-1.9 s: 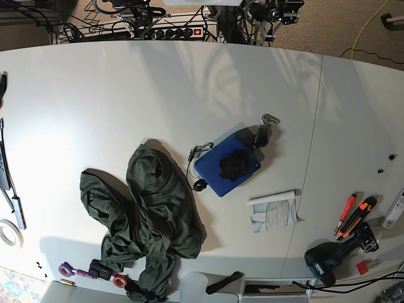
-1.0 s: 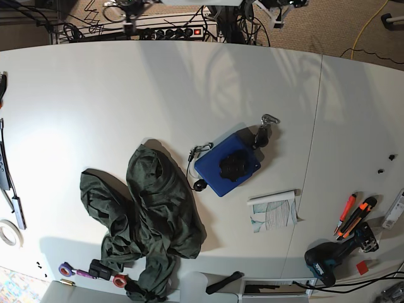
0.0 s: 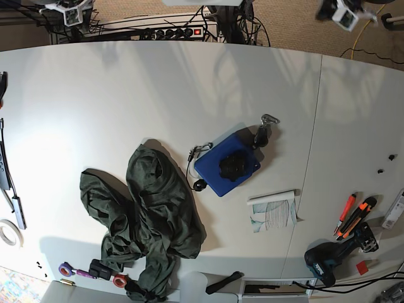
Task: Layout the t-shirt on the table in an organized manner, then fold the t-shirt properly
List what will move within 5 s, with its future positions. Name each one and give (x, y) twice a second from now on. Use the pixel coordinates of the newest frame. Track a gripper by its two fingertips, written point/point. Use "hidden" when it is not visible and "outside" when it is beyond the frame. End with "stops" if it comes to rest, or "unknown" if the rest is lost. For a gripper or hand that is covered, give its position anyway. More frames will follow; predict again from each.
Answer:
blue spring balancer: (229, 162) (229, 162) (229, 162) (228, 164) (227, 166) (248, 174) (295, 184) (328, 167) (359, 154) (368, 151) (371, 150)
curled printed paper: (273, 211) (273, 211) (273, 211) (273, 211) (273, 211) (289, 215) (323, 224) stops
robot's left gripper: (319, 21)/(319, 21) (315, 100)/(314, 100) (284, 136)/(283, 135) (263, 151)/(250, 141) (264, 149)/(250, 138) (270, 152)/(262, 147) (313, 153)/(308, 151) (350, 131)/(346, 129) (376, 116)/(372, 116) (383, 115)/(379, 115) (385, 115)/(379, 115)
robot's right gripper: (86, 25)/(86, 25) (83, 71)/(82, 71) (94, 77)/(94, 77) (96, 77)/(96, 77) (96, 84)/(96, 84) (96, 85)/(95, 85) (95, 90)/(95, 90) stops

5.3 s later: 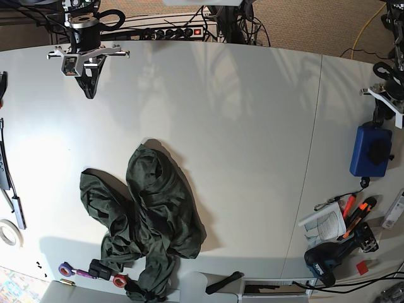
dark green t-shirt: (147, 217) (147, 217) (147, 217) (147, 217) (147, 217) (147, 217) (147, 217) (147, 217) (147, 210) (144, 198) (136, 182)
robot's left gripper: (387, 120)/(380, 120) (400, 159)/(393, 160) (309, 124)/(303, 120) (275, 171)/(266, 166) (242, 175)/(234, 169) (245, 166)/(237, 161) (245, 165)/(238, 160) (245, 165)/(238, 159) (251, 164)/(244, 159) (266, 165)/(259, 160) (264, 167)/(257, 162)
robot's right gripper: (95, 91)/(95, 91) (95, 91)/(95, 91) (93, 106)/(93, 106) (92, 112)/(92, 112) (90, 129)/(90, 128) (121, 165)/(104, 164) (149, 195)/(133, 193) (147, 194)/(143, 194) (185, 181)/(184, 182) (187, 92)/(186, 92) (118, 68)/(117, 68)

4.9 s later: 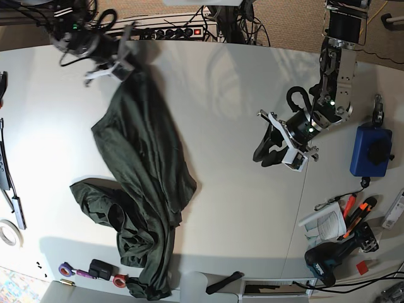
dark green t-shirt: (138, 183) (128, 180) (118, 177) (107, 174) (105, 174) (104, 174) (105, 174) (107, 172) (113, 161) (123, 147) (124, 146)
robot's right gripper: (139, 64)/(138, 65) (40, 74)/(40, 75) (28, 85)/(14, 87) (79, 144)/(63, 147) (147, 209)/(131, 213) (157, 220)/(143, 222) (150, 223)/(150, 223) (146, 214)/(145, 215) (151, 139)/(151, 140) (201, 87)/(201, 88) (182, 96)/(181, 97)

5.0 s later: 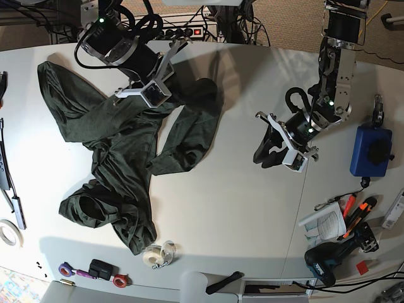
dark green t-shirt: (124, 146) (125, 146) (125, 146) (125, 145) (125, 145) (125, 145) (125, 145) (124, 148) (116, 169) (111, 177) (114, 174)
robot's left gripper: (265, 168)/(257, 163) (265, 169)/(257, 164) (274, 188)/(266, 184) (273, 185)/(262, 179) (252, 157)/(243, 149) (250, 138)/(240, 130) (200, 113)/(190, 103) (174, 133)/(174, 132) (177, 245)/(177, 245) (66, 258)/(66, 257) (47, 165)/(47, 164)
robot's right gripper: (184, 95)/(183, 95) (143, 142)/(142, 142) (163, 114)/(163, 115) (118, 118)/(96, 124) (77, 109)/(57, 109) (92, 97)/(75, 98) (92, 97)/(75, 98) (92, 97)/(75, 98) (93, 97)/(75, 98) (116, 105)/(100, 106) (146, 111)/(130, 115)

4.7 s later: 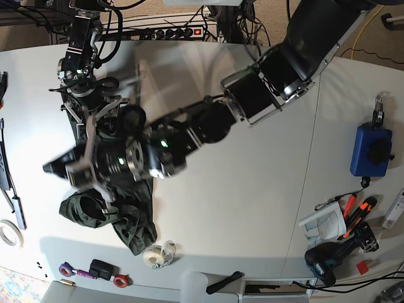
dark green t-shirt: (110, 174) (117, 175) (124, 172) (129, 161) (131, 155) (134, 155) (136, 154) (135, 155) (124, 157) (116, 157) (112, 156)
robot's left gripper: (48, 178)/(48, 178) (46, 188)/(46, 188) (71, 200)/(57, 178) (107, 209)/(93, 189) (148, 217)/(132, 197) (223, 217)/(202, 204) (249, 186)/(229, 176) (246, 177)/(227, 166) stops
robot's right gripper: (127, 111)/(111, 112) (174, 105)/(158, 112) (192, 102)/(176, 110) (186, 89)/(170, 100) (174, 111)/(156, 123) (157, 150)/(138, 158) (132, 162)/(131, 163) (98, 221)/(96, 222) (40, 203)/(38, 203) (26, 190)/(18, 189) (44, 179)/(28, 178)

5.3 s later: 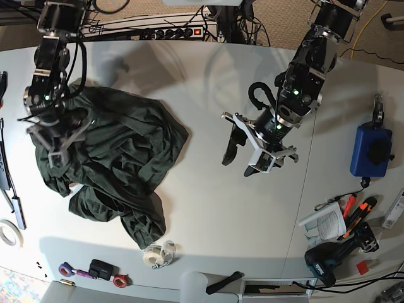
dark green t-shirt: (110, 156) (110, 156) (104, 159) (103, 159) (103, 160) (109, 154) (115, 149) (121, 144) (119, 143) (119, 143) (115, 143)
robot's left gripper: (246, 176)/(227, 166) (246, 172)/(227, 162) (219, 159)/(202, 149) (172, 165)/(157, 159) (165, 161)/(163, 161) (204, 149)/(203, 149) (215, 126)/(211, 123) (218, 126)/(205, 115) stops
robot's right gripper: (83, 139)/(67, 141) (88, 117)/(78, 118) (66, 109)/(57, 109) (66, 109)/(57, 108) (66, 109)/(57, 109) (64, 108)/(55, 108) (61, 108)/(52, 109) (77, 161)/(59, 163) (186, 188)/(167, 199) (199, 174)/(195, 177) (154, 215)/(152, 216)

